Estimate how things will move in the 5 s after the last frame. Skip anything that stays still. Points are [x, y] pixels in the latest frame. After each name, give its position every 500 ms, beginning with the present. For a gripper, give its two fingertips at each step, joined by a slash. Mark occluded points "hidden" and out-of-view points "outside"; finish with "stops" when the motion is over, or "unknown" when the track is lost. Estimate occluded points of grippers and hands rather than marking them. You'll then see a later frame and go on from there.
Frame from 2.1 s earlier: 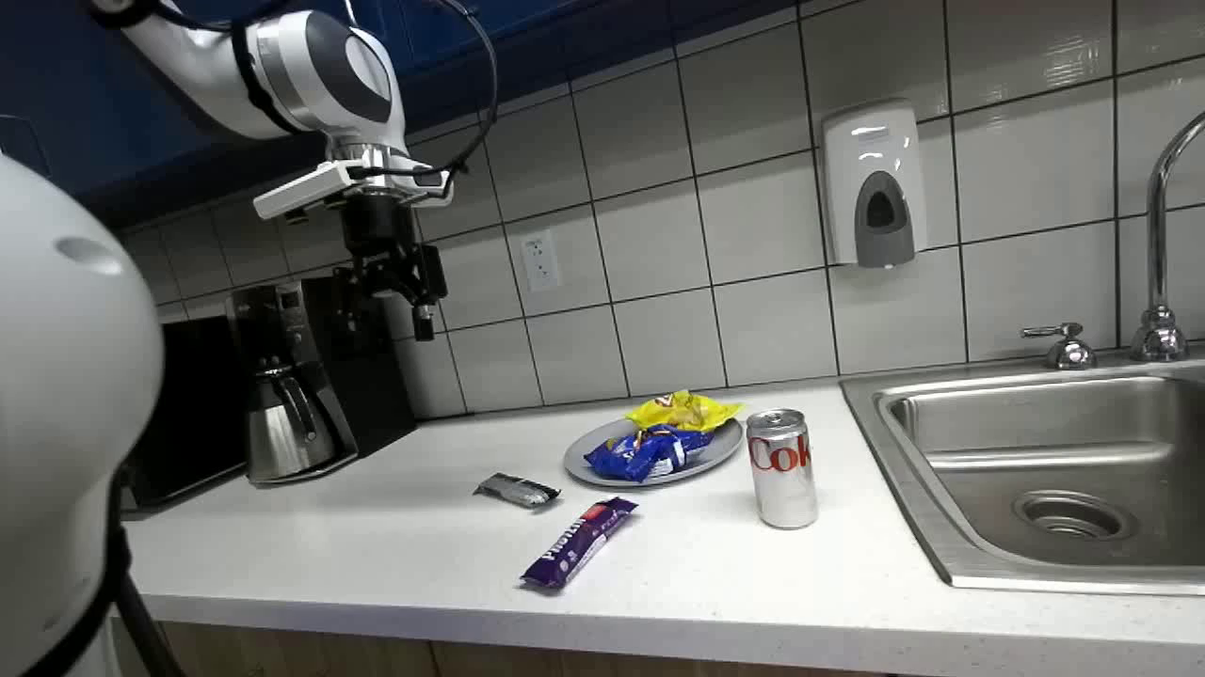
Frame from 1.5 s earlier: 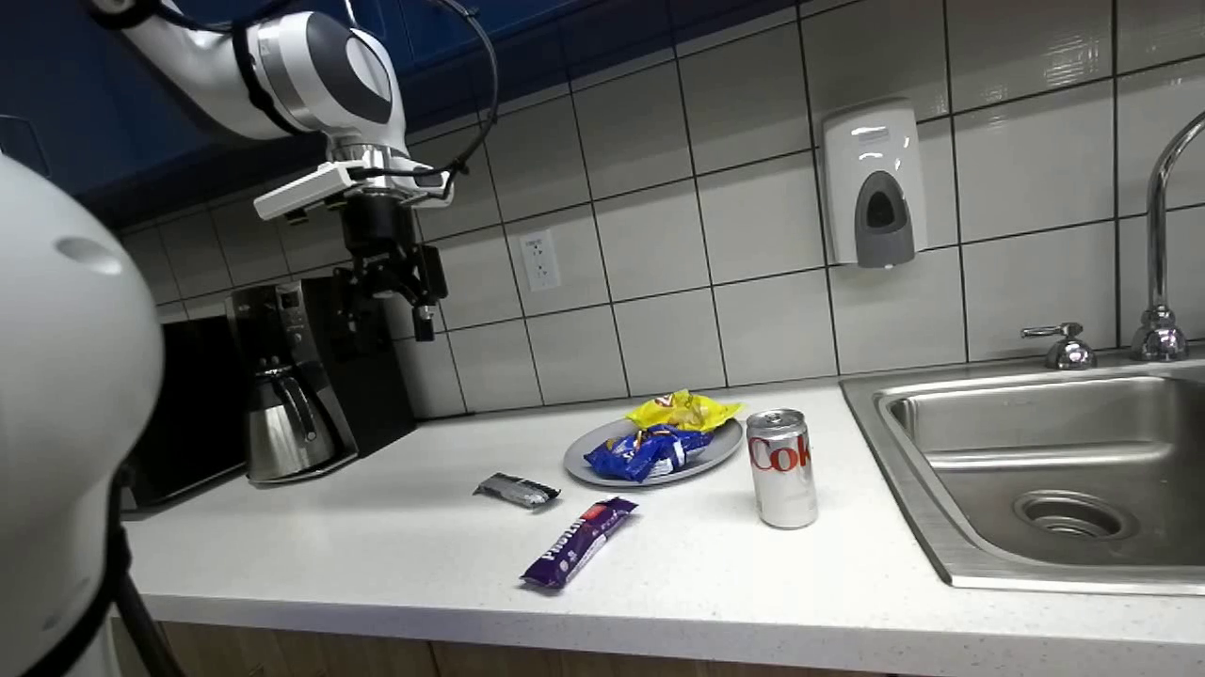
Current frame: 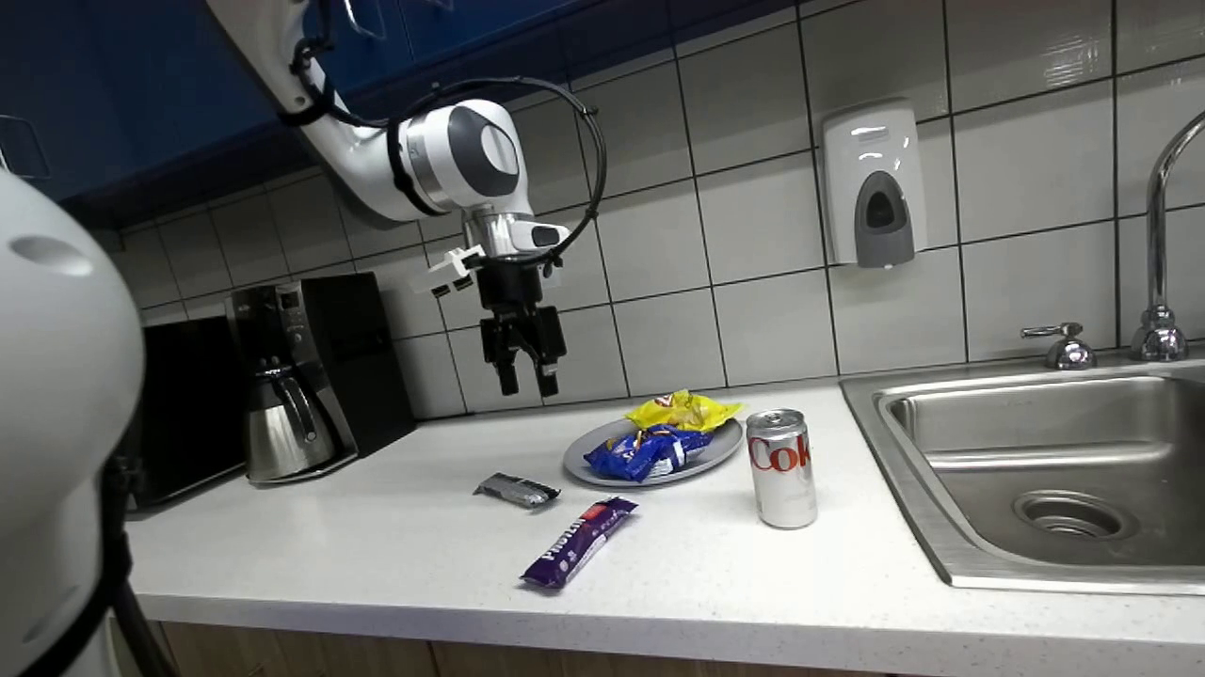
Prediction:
gripper: [551, 394]/[511, 394] [578, 402]/[544, 398] [612, 407]/[580, 402] [650, 414]/[614, 412] [664, 420]/[629, 416] [659, 417]/[624, 413] [655, 424]/[621, 420] [655, 432]/[621, 428] [654, 435]/[621, 431] [649, 441]/[629, 438] [641, 434]/[640, 434]

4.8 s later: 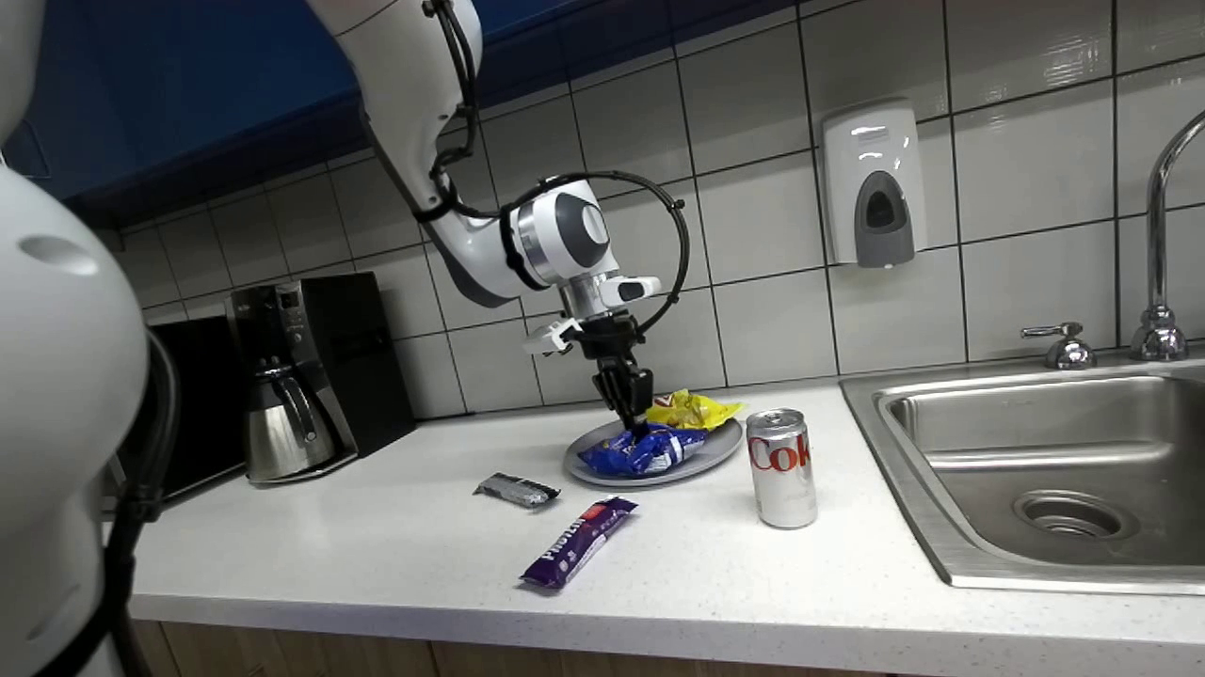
blue snack bag: [640, 451] [636, 440] [616, 420] [593, 401] [558, 404] [531, 415] [521, 423] [523, 434] stops
gripper: [644, 439]/[636, 438] [642, 429]/[642, 429] [627, 409]/[627, 409] [595, 389]/[594, 389] [556, 391]/[556, 391] [531, 406]/[530, 406] [522, 411]/[522, 411] [525, 422]/[524, 422] [532, 415]/[514, 413] [531, 375]/[499, 372] [527, 367]/[494, 366]

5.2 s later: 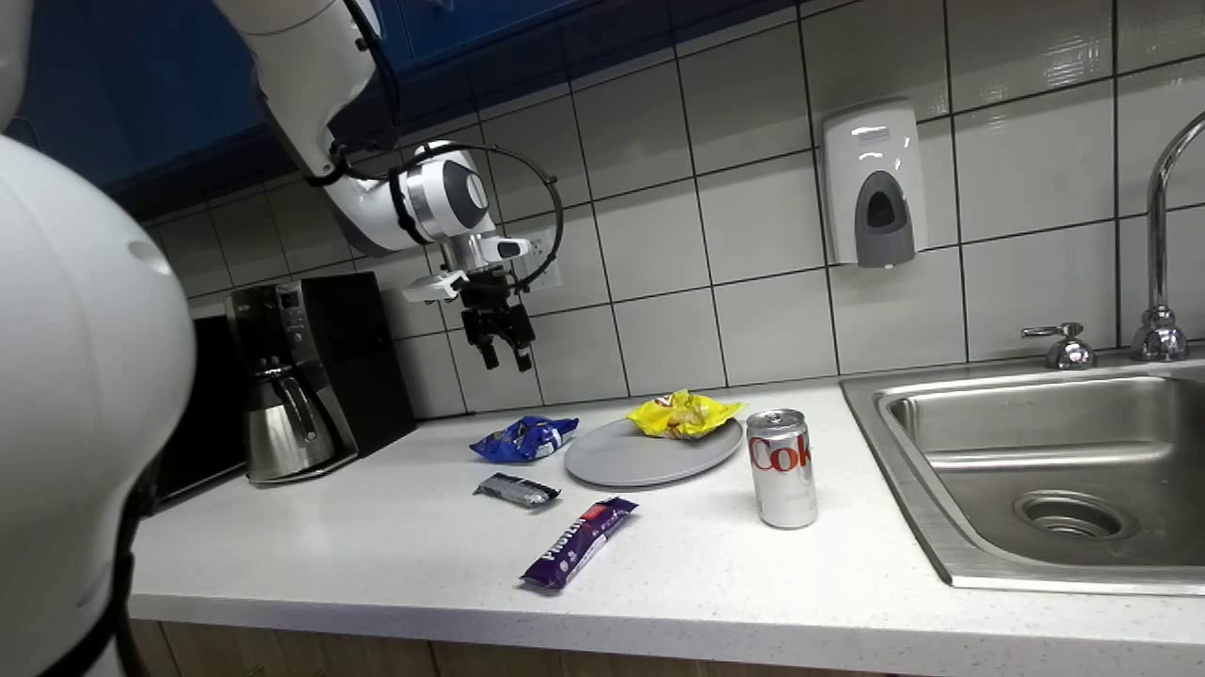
gripper: [527, 368]/[494, 367] [527, 368]/[494, 367] [527, 369]/[494, 368] [545, 368]/[520, 365] [564, 373]/[556, 363] [588, 373]/[596, 357] [608, 374]/[631, 353] [632, 378]/[662, 356] [647, 390]/[678, 368] [662, 407]/[695, 385] [667, 414]/[700, 392]

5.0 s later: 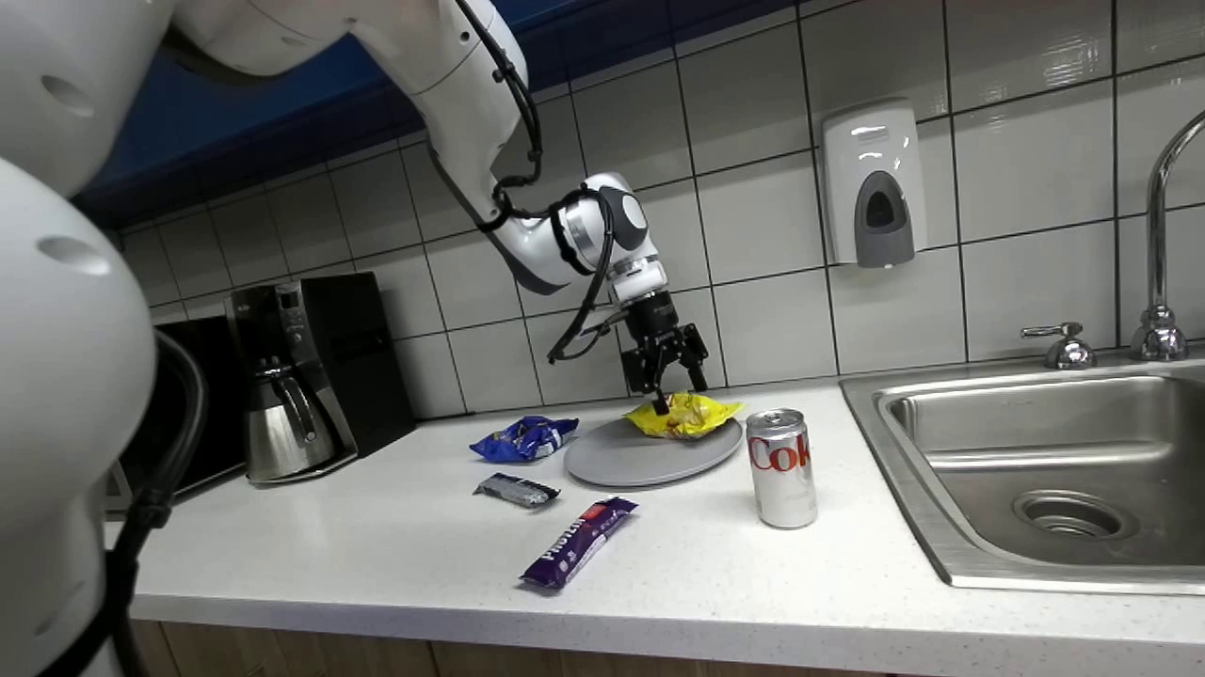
yellow snack bag: [682, 416] [682, 416] [682, 416] [684, 417] [684, 416] [685, 414] [710, 402] [736, 390] [763, 378] [785, 386] [806, 393]
gripper: [667, 414]/[700, 392] [669, 417]/[702, 396] [672, 417]/[704, 396] [684, 419]/[699, 409] [692, 414]/[692, 414] [692, 412]/[692, 412] [700, 392]/[700, 392] [732, 378]/[732, 377] [764, 375]/[764, 375] [787, 384]/[787, 384] [807, 391]/[807, 391]

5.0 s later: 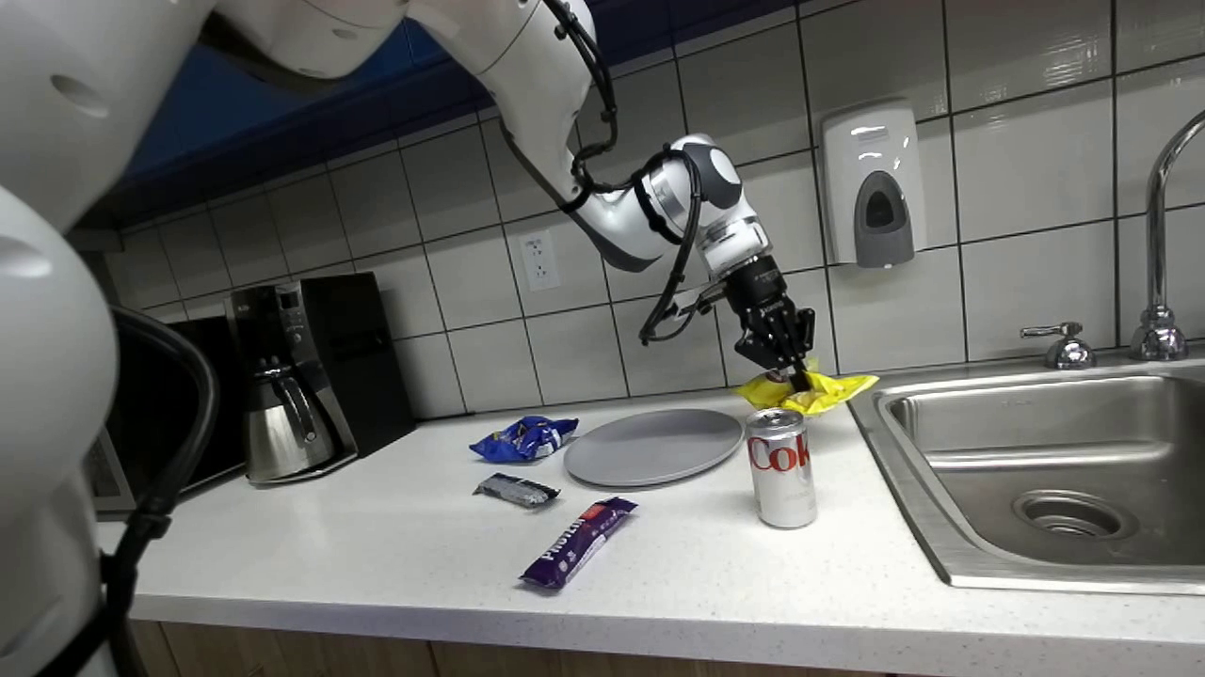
yellow snack bag: [806, 393] [805, 398] [798, 406] [799, 415] [801, 421] stops
gripper: [807, 391]/[807, 391] [806, 396]/[806, 396] [800, 403]/[800, 403] [801, 412]/[801, 412] [795, 419]/[808, 411] [770, 395]/[803, 372] [730, 345]/[758, 320] [710, 344]/[735, 320] [709, 346]/[735, 322] [672, 357]/[699, 335] [620, 365]/[653, 342]

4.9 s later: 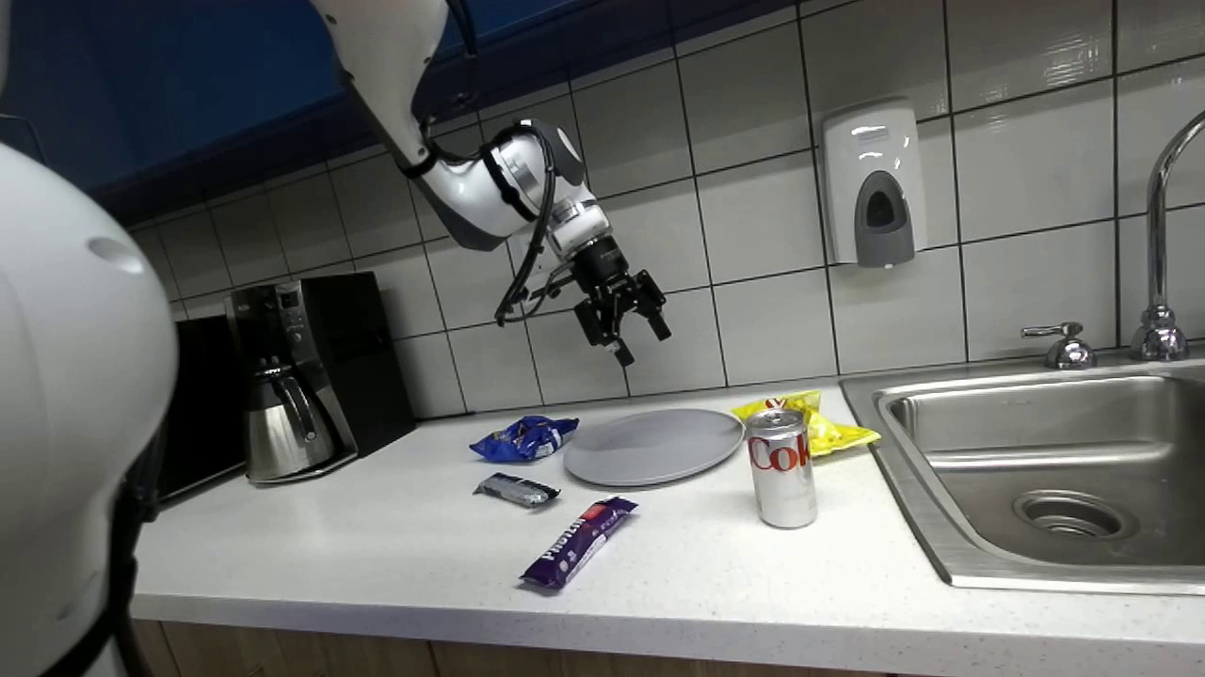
gripper: [632, 363]/[664, 339] [593, 379]/[626, 354] [561, 411]/[594, 383] [535, 426]/[567, 399] [510, 440]/[542, 412] [495, 450]/[528, 421] [494, 451]/[527, 422] [494, 452]/[528, 422] [487, 464]/[522, 433] [483, 480]/[521, 448] [492, 496]/[529, 462]

